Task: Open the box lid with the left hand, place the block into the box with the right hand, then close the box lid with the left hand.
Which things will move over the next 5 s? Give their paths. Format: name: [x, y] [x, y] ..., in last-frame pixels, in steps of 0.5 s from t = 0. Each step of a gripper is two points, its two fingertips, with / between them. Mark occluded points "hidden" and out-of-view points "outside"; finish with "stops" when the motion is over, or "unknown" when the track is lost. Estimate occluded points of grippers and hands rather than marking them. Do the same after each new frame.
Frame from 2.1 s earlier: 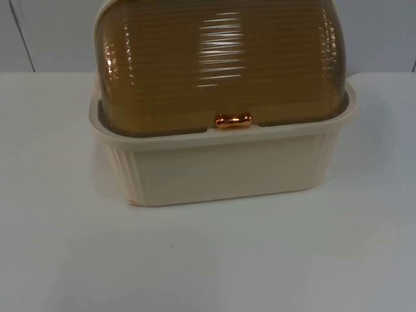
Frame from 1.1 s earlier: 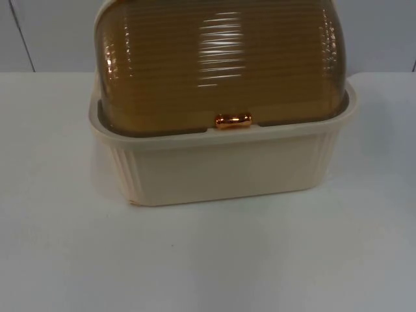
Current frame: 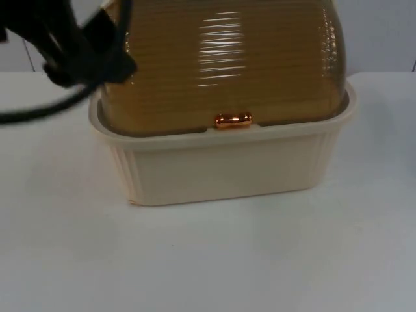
robot's left gripper: [72, 5]/[117, 68] [202, 80]/[197, 162] [213, 88]/[221, 163] [277, 110]/[296, 191] [308, 110]/[308, 196] [299, 100]/[303, 186] [232, 75]/[244, 149] [242, 124]/[246, 138] [228, 142]/[228, 142] [236, 131]/[236, 131] [247, 129]/[247, 129]

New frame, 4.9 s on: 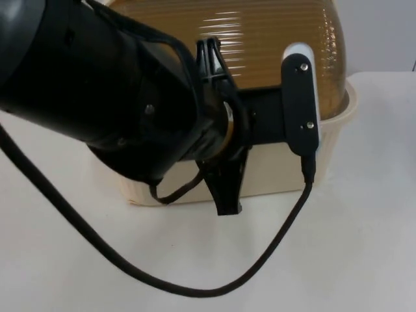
amber translucent box lid: [221, 64] [221, 64] [221, 57] [221, 38] [219, 24] stops
robot's left gripper: [242, 135]/[242, 135] [256, 133]/[256, 133] [235, 123]/[235, 123] [234, 94]/[234, 94] [228, 52]/[228, 52] [196, 14]/[196, 14] outside outside outside outside outside

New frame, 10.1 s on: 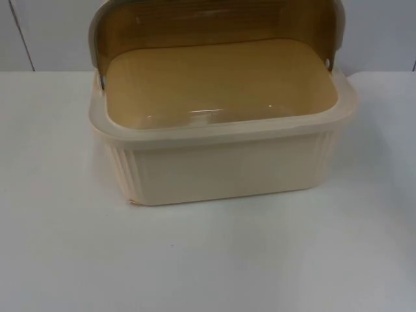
red block: hidden hidden [281, 51] [272, 63] [271, 94] [279, 112] [289, 117] stops
robot's right gripper: outside outside [278, 44]/[310, 39] [270, 85]/[299, 78] [270, 77]/[299, 74] [258, 88]/[311, 81] [271, 58]/[330, 53] outside outside outside outside

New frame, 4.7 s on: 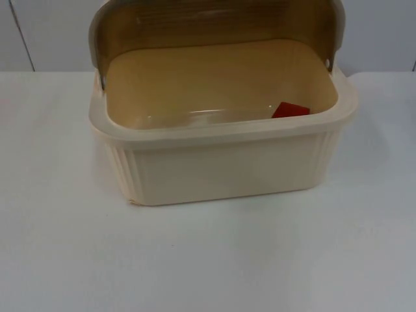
amber translucent box lid: [216, 23] [216, 23] [216, 23] [216, 23] [216, 23] [216, 23] [216, 23] [217, 22] [218, 21] [218, 21] [220, 52]
robot's left gripper: outside outside outside outside outside outside outside outside outside [245, 20]/[245, 20] [236, 82]/[236, 82]

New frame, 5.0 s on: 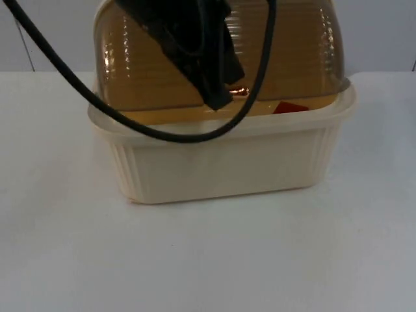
amber translucent box lid: [220, 52] [221, 55] [221, 58] [222, 62] stops
robot's left gripper: [236, 82]/[236, 82] [232, 90]/[232, 90] [244, 156]/[244, 156] outside outside outside outside outside outside outside outside

